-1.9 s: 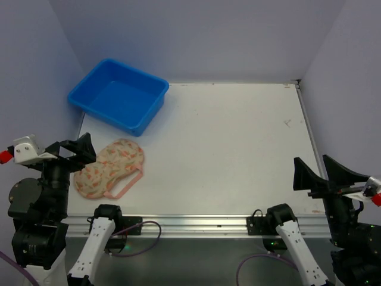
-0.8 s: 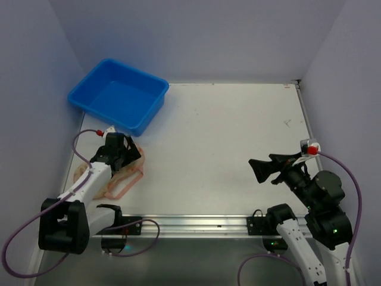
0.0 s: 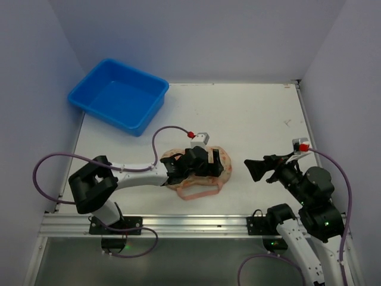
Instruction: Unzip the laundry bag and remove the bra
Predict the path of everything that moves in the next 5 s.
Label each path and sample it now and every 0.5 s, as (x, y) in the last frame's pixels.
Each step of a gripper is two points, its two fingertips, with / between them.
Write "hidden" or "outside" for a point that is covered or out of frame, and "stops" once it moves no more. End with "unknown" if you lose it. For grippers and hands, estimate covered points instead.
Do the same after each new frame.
peach floral laundry bag: (196, 169) (197, 170) (195, 159) (194, 149) (196, 150) (190, 157) (210, 137) (205, 147) (204, 150) stops
robot's left gripper: (204, 166)/(222, 167) (168, 177)/(187, 173) (163, 155)/(182, 152) (162, 144)/(180, 142) (153, 161)/(171, 158) (152, 163)/(171, 160) (149, 162)/(168, 158) (142, 163)/(160, 157) (159, 167)/(177, 163) (181, 161)/(195, 155) (196, 166)/(204, 162)
robot's right gripper: (246, 160)/(263, 157) (220, 165)/(236, 166) (194, 184)/(210, 180) (206, 166)/(222, 163) (209, 135)/(225, 136) (210, 152)/(211, 152) (224, 131)/(225, 131) (198, 164)/(202, 161) (208, 148)/(225, 144) (223, 164)/(238, 165) (221, 165)/(236, 165)

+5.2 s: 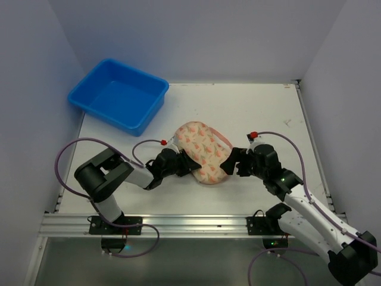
peach floral laundry bag: (204, 153) (201, 146) (200, 142) (199, 141) (199, 141) (203, 143) (200, 148) (203, 147) (207, 144) stops
robot's left gripper: (198, 168)/(201, 166) (202, 155)/(202, 155) (201, 149)/(201, 148) (200, 148)/(200, 147) (200, 146)/(200, 146) (202, 147)/(202, 146) (195, 155)/(195, 155) (194, 145)/(200, 142) (173, 157)/(185, 150) (186, 161)/(187, 160) (184, 157)/(184, 157)
robot's right gripper: (221, 165)/(235, 165) (212, 172)/(221, 169) (203, 167)/(211, 165) (201, 163)/(209, 160) (201, 158)/(206, 156) (209, 158)/(209, 158) (222, 169)/(222, 169) (209, 175)/(209, 175) (189, 173)/(189, 173) (188, 173)/(188, 173) (217, 170)/(217, 170)

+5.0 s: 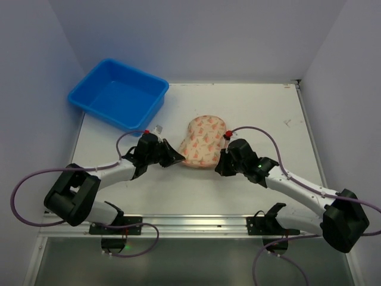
peach floral laundry bag: (204, 142) (214, 152) (213, 156) (211, 156) (201, 154) (202, 150) (199, 147) (200, 146) (209, 142) (218, 145) (213, 147)
robot's left gripper: (183, 158)/(183, 158) (177, 144)/(190, 138) (173, 161)/(184, 153) (182, 159)/(182, 159) (170, 156)/(170, 156) (175, 130)/(188, 124) (175, 157)/(188, 151) (187, 159)/(187, 159) (194, 150)/(194, 150) (177, 149)/(191, 145) (187, 160)/(189, 159)
robot's right gripper: (216, 169)/(216, 169) (198, 171)/(198, 171) (183, 170)/(183, 170) (185, 171)/(185, 171) (224, 164)/(224, 164) (208, 176)/(208, 176) (184, 171)/(184, 171) (189, 171)/(189, 171) (220, 172)/(220, 172) (197, 176)/(197, 176) (190, 177)/(190, 177)

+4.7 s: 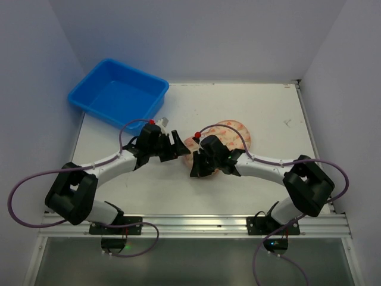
peach floral laundry bag: (217, 147) (211, 148) (204, 148) (196, 151) (189, 154) (187, 155) (189, 155) (193, 154) (202, 156) (208, 158) (208, 158)
robot's left gripper: (178, 157)/(190, 152) (189, 161)/(189, 161) (182, 169)/(182, 169) (168, 182)/(180, 177) (160, 151)/(172, 148) (168, 152)/(174, 151) (171, 151)/(171, 151) (202, 133)/(202, 133) (229, 142)/(247, 146) (181, 134)/(198, 133) (170, 126)/(185, 126)
robot's right gripper: (191, 175)/(191, 175) (196, 176)/(196, 176) (213, 177)/(213, 177) (208, 166)/(223, 163) (214, 161)/(232, 157) (217, 166)/(234, 162) (217, 166)/(233, 162) (221, 164)/(238, 161) (254, 157)/(270, 157) (236, 158)/(254, 158) (220, 162)/(236, 159)

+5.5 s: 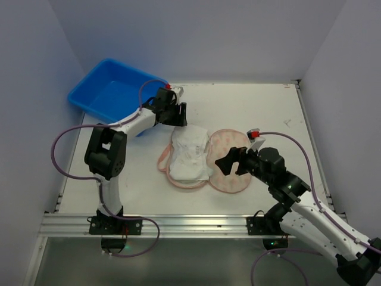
white bra: (190, 153) (191, 154) (191, 155) (192, 147) (183, 108) (151, 63) (127, 68) (134, 85) (133, 96) (128, 102) (126, 102)
robot's left gripper: (176, 123)/(187, 124) (178, 129)/(183, 129) (180, 130)/(183, 131) (186, 132)/(186, 132) (182, 84)/(182, 84) (117, 22)/(117, 22) (94, 33)/(95, 33) (117, 63)/(118, 63) (112, 75)/(112, 75) (100, 89)/(115, 79) (161, 98)/(178, 98)
robot's right gripper: (217, 161)/(233, 157) (215, 158)/(232, 153) (214, 156)/(231, 152) (214, 155)/(231, 150) (224, 148)/(242, 144) (223, 148)/(241, 143) (220, 149)/(238, 145) (219, 149)/(237, 145) stops

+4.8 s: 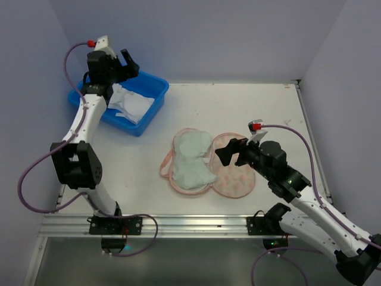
pale green bra: (193, 160) (193, 160) (193, 160) (195, 162) (195, 159) (192, 147) (162, 69) (110, 67) (123, 81) (131, 95) (127, 99)
robot's left gripper: (119, 72)/(137, 66) (178, 125)/(191, 128) (180, 135)/(189, 137) (185, 140)/(189, 140) (185, 143)/(188, 143) (188, 125)/(188, 125) (141, 47)/(141, 47) (91, 48)/(91, 48) (115, 61)/(115, 61) (116, 84)/(119, 80) (97, 76)/(111, 63)
robot's right gripper: (217, 150)/(234, 146) (217, 151)/(235, 147) (217, 153)/(234, 149) (217, 154)/(234, 150) (217, 154)/(233, 150) (220, 152)/(237, 148) (226, 149)/(244, 147) (223, 151)/(241, 148) (221, 152)/(239, 149) (220, 153)/(238, 151) (217, 155)/(235, 159)

